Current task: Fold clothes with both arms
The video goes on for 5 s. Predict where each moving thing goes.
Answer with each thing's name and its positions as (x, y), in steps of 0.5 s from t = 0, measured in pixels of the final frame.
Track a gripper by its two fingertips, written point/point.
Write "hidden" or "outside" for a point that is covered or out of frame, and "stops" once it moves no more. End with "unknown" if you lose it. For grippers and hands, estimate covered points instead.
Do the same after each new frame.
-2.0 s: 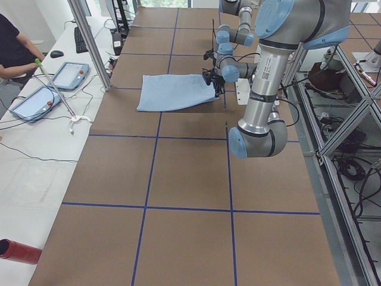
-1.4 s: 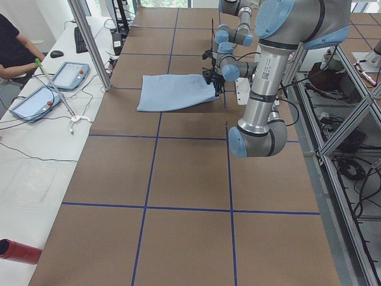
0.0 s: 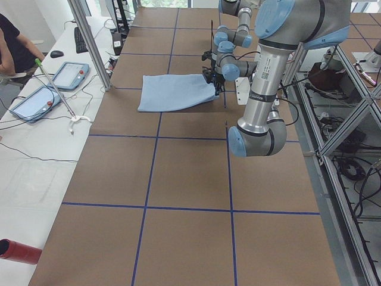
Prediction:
light blue cloth: (176, 92) (176, 92) (178, 92) (185, 91) (192, 90) (195, 90) (191, 91) (188, 92) (184, 92) (181, 92) (177, 92)
robot's left gripper: (217, 95)/(216, 95) (217, 95)/(216, 95) (217, 95)/(216, 94) (217, 93)/(217, 93) (232, 86)/(232, 86) (230, 87)/(230, 87) (211, 92)/(211, 92) (196, 91)/(196, 91) (186, 94)/(186, 94) (179, 97)/(179, 97) (158, 101)/(158, 101)
robot's right gripper: (212, 83)/(216, 79) (213, 82)/(214, 81) (211, 81)/(212, 80) (214, 77)/(214, 76) (227, 70)/(227, 70) (224, 70)/(224, 70) (209, 72)/(210, 72) (196, 72)/(196, 71) (183, 74)/(184, 74) (178, 76)/(178, 76) (163, 78)/(165, 77)

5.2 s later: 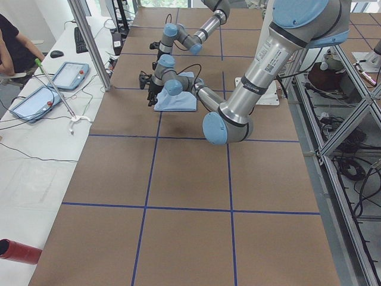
robot's left gripper: (149, 106)/(148, 101) (136, 109)/(137, 98) (118, 120)/(123, 109) (100, 158)/(113, 145) (120, 186)/(136, 173) (144, 195)/(158, 178) (154, 212)/(166, 193) (152, 211)/(162, 191) (153, 209)/(162, 189) (156, 211)/(164, 190) (160, 213)/(166, 192)
robot's right gripper: (156, 76)/(160, 75) (148, 69)/(157, 66) (148, 49)/(154, 44) (162, 17)/(163, 12) (180, 7)/(179, 3) (191, 2)/outside (194, 3)/outside (194, 3)/outside (188, 6)/(189, 2) (188, 9)/(189, 4) (188, 10)/(189, 6)

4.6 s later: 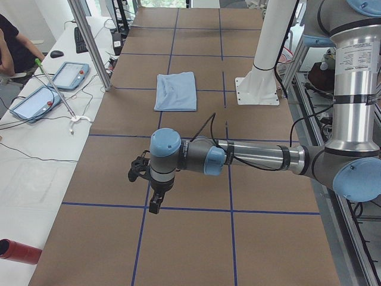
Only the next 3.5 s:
robot's left gripper: (156, 211)/(165, 191) (162, 213)/(168, 192) (165, 214)/(169, 193) (165, 215)/(169, 193) (165, 214)/(169, 193) stops

